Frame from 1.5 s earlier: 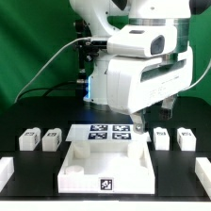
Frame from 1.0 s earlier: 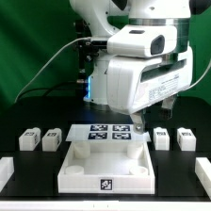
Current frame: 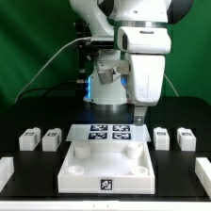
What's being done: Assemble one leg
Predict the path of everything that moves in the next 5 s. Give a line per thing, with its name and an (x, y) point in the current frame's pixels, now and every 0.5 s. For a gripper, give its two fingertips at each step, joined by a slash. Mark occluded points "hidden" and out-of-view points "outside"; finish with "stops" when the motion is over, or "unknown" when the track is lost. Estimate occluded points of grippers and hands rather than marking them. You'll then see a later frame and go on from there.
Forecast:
white square tabletop: (106, 168) (106, 168) (106, 168) (106, 168) (108, 170) (109, 171) (135, 179) (162, 182) stops
robot gripper: (139, 124)/(137, 111) (122, 142)/(122, 127) (106, 161)/(107, 142) (106, 157)/(107, 147) (106, 156)/(106, 150) (106, 155)/(106, 152) (125, 162)/(125, 159) (150, 167)/(149, 165) (151, 171)/(147, 160) (152, 175)/(145, 155) (152, 175)/(145, 155)

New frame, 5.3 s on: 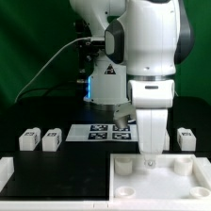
white table leg: (187, 139) (187, 139) (187, 139) (187, 139) (187, 139) (187, 139) (187, 139) (187, 139) (188, 139) (188, 130) (185, 107)
robot gripper: (150, 167)/(146, 148) (163, 149)/(182, 136) (167, 146)/(206, 137) (173, 141)/(208, 136) (179, 136)/(209, 135) (177, 138)/(209, 138) (174, 142)/(207, 142) (175, 142)/(204, 142) (179, 142)/(200, 142) (179, 131)/(196, 130) (175, 103)/(195, 100)

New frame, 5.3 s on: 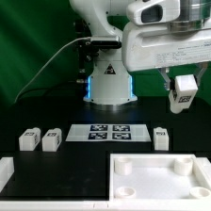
white table leg: (183, 94) (183, 125) (189, 123) (191, 150) (198, 160) (202, 166) (201, 170) (198, 170) stops
robot gripper: (172, 86)/(195, 82) (170, 115)/(194, 111) (174, 112)/(199, 108) (176, 139)/(202, 135) (183, 148)/(209, 144) (188, 154)/(209, 149) (186, 158)/(209, 153) (178, 160)/(209, 154) (176, 161)/(209, 154) (175, 159)/(209, 151) (173, 156)/(209, 149)

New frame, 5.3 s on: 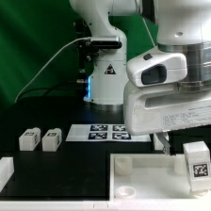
robot gripper: (172, 155)/(209, 147) (177, 157)/(209, 151) (183, 157)/(209, 154) (189, 154)/(209, 157) (193, 152)/(209, 160) (192, 154)/(209, 161) (184, 157)/(209, 158) (176, 160)/(209, 156) (180, 160)/(209, 156) (187, 157)/(209, 159) (188, 154)/(209, 162)

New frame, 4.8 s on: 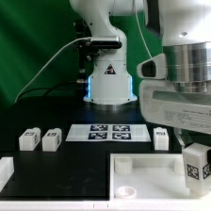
robot gripper: (188, 154)/(209, 162) (187, 155)/(209, 163) (186, 155)/(209, 165) (185, 156)/(209, 163) (186, 158)/(209, 160) (192, 158)/(209, 163) (197, 157)/(206, 170) (193, 155)/(208, 172) (184, 158)/(209, 168) (186, 161)/(209, 166) (193, 164)/(207, 171)

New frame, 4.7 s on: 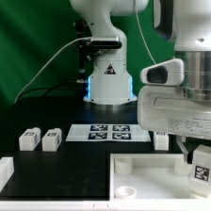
robot gripper: (190, 163)/(209, 166) (194, 165)/(204, 174) (195, 162)/(205, 178) (189, 164)/(208, 176) (182, 167)/(209, 172) (185, 166)/(209, 172) (189, 164)/(208, 176) (192, 162)/(204, 180) (187, 163)/(207, 176) (181, 165)/(209, 170) (184, 166)/(209, 169)

